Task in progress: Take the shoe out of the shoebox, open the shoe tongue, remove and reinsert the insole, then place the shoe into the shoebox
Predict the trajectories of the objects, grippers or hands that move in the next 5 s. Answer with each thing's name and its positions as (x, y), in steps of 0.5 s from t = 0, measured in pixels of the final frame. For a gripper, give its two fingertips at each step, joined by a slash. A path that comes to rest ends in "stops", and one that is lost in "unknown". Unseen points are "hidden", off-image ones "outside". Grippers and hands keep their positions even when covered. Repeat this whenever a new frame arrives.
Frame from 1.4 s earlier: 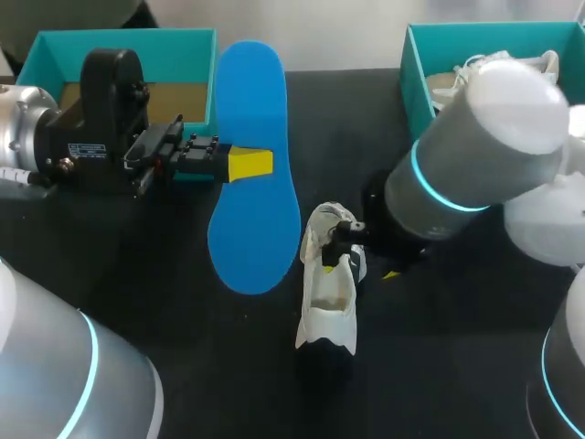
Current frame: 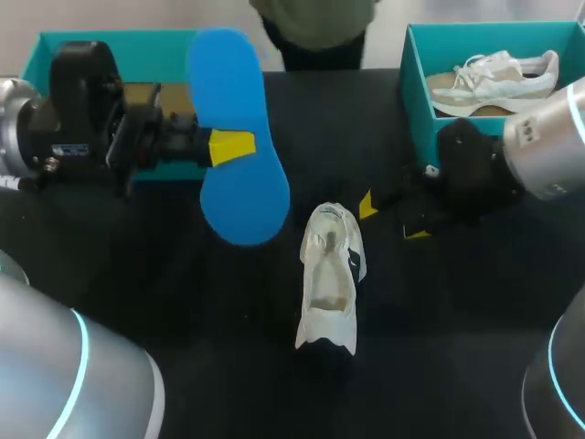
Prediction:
black and blue insole: (237, 140) (234, 141) (230, 143) (233, 140) (239, 154) (257, 166) (259, 171) (267, 180) (273, 178) (279, 179) (283, 181)
robot's left gripper: (253, 143)/(252, 147) (237, 144)/(236, 149) (243, 143)/(242, 148) (246, 150)/(246, 154) (252, 170)/(252, 173) (271, 183)/(271, 185) (270, 191)/(270, 193) (282, 196)/(282, 198) (289, 197)/(289, 199) (293, 197)/(293, 199) (299, 198)/(298, 200)
robot's right gripper: (362, 219)/(402, 236) (360, 206)/(390, 226) (363, 179)/(383, 210) (354, 157)/(368, 192) (354, 149)/(366, 186) (341, 154)/(349, 192) (336, 151)/(345, 189) (313, 146)/(323, 183) (299, 152)/(305, 189) (289, 156)/(294, 187) (287, 166)/(289, 176)

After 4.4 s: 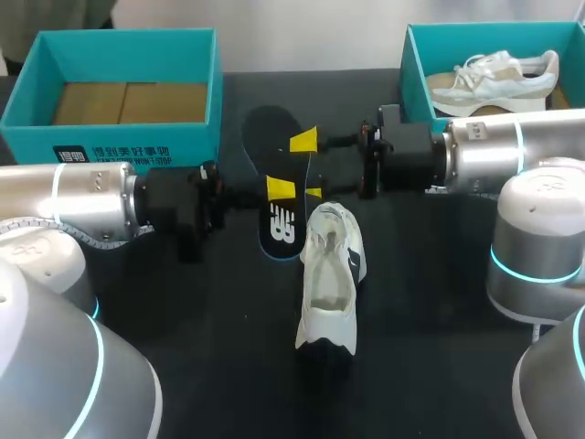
black and blue insole: (278, 179) (283, 181) (283, 175) (282, 174) (288, 180) (290, 191) (287, 195) stops
robot's left gripper: (293, 198)/(293, 199) (298, 198)/(298, 200) (299, 196)/(299, 198) (299, 196)/(299, 202) (270, 183)/(267, 215) (228, 162)/(217, 202) (216, 144)/(192, 182) (239, 127)/(203, 167) (262, 101)/(214, 133) (290, 107)/(236, 132) (307, 106)/(252, 129)
robot's right gripper: (290, 154)/(295, 188) (287, 166)/(289, 176) (286, 170)/(287, 172) (285, 169)/(285, 171) (291, 176)/(291, 178) (295, 187)/(295, 189) (290, 193)/(290, 194) stops

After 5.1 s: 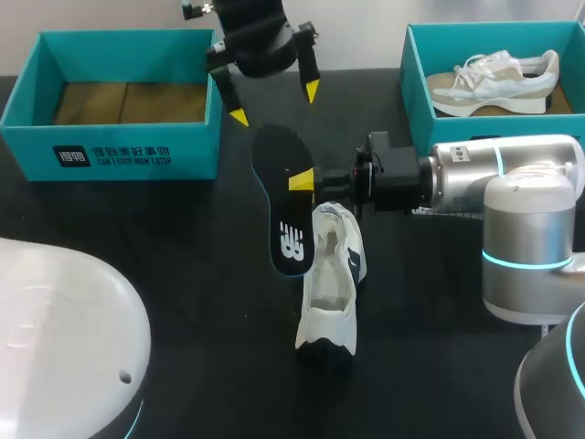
robot's left gripper: (305, 105)/(249, 127) (292, 102)/(235, 123) (262, 109)/(209, 140) (233, 113)/(195, 152) (230, 125)/(208, 165) (235, 131)/(234, 169) (241, 146)/(241, 181) (259, 156)/(259, 190) (280, 154)/(278, 185) (288, 157)/(286, 179) (291, 166)/(290, 179)

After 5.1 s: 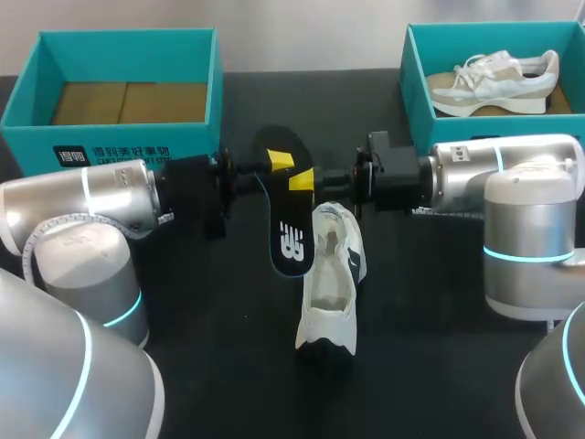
black and blue insole: (286, 197) (287, 196) (287, 197) (282, 204) (265, 215) (250, 225) (246, 233) (244, 242) (241, 251) (236, 264) (239, 275)
robot's left gripper: (291, 167)/(290, 179) (292, 172)/(292, 175) (292, 172)/(292, 174) (290, 176)/(290, 178) (272, 184)/(272, 186) (264, 193)/(264, 196) (263, 199)/(262, 201) (267, 202)/(267, 204) (266, 220)/(265, 223) (259, 225)/(259, 228) (267, 239)/(267, 242)
robot's right gripper: (289, 192)/(289, 194) (289, 192)/(289, 194) (289, 191)/(290, 193) (297, 183)/(301, 205) (320, 176)/(334, 198) (323, 180)/(341, 196) (341, 205)/(359, 202) (341, 207)/(358, 198) (349, 243)/(365, 221) (348, 243)/(364, 221) (354, 263)/(362, 229)

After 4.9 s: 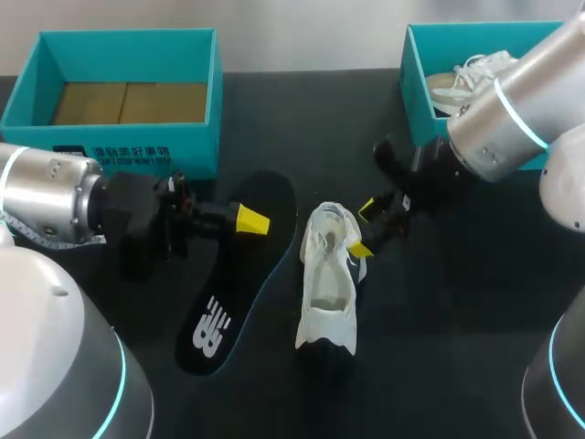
black and blue insole: (239, 272) (237, 290) (236, 308) (235, 323) (234, 339) (234, 350) (236, 341) (242, 333) (261, 320) (279, 309) (289, 305)
robot's left gripper: (266, 234)/(266, 237) (264, 258)/(264, 260) (262, 262)/(262, 264) (261, 262)/(261, 265) (265, 291)/(265, 294) (264, 322)/(263, 326) (268, 325)/(267, 329) (271, 322)/(270, 327) (296, 306)/(296, 310) (312, 301)/(311, 305) (321, 305)/(320, 309)
robot's right gripper: (352, 257)/(362, 225) (359, 278)/(367, 240) (360, 278)/(367, 240) (360, 278)/(367, 240) (371, 310)/(374, 263) (373, 325)/(379, 279) (369, 330)/(374, 285) stops

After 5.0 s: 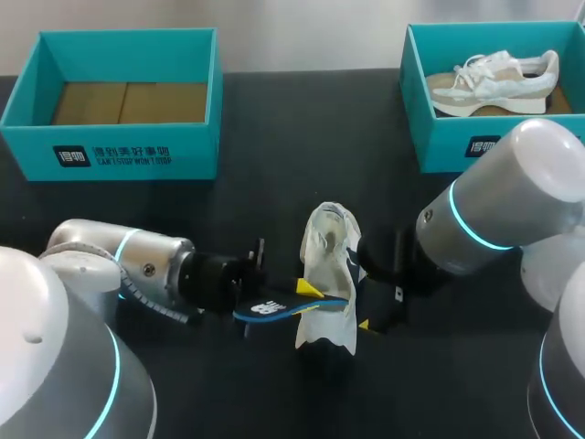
black and blue insole: (289, 305) (289, 305) (289, 305) (292, 298) (298, 300) (303, 294) (310, 291) (316, 287) (319, 284) (323, 285) (330, 287)
robot's left gripper: (321, 305)/(320, 309) (331, 301)/(330, 304) (322, 302)/(321, 306) (327, 296)/(326, 300) (328, 300)/(327, 303) (330, 296)/(329, 300) (330, 295)/(329, 299) (331, 289)/(330, 292) (336, 287)/(336, 290) (335, 281)/(335, 291) (339, 279)/(338, 293)

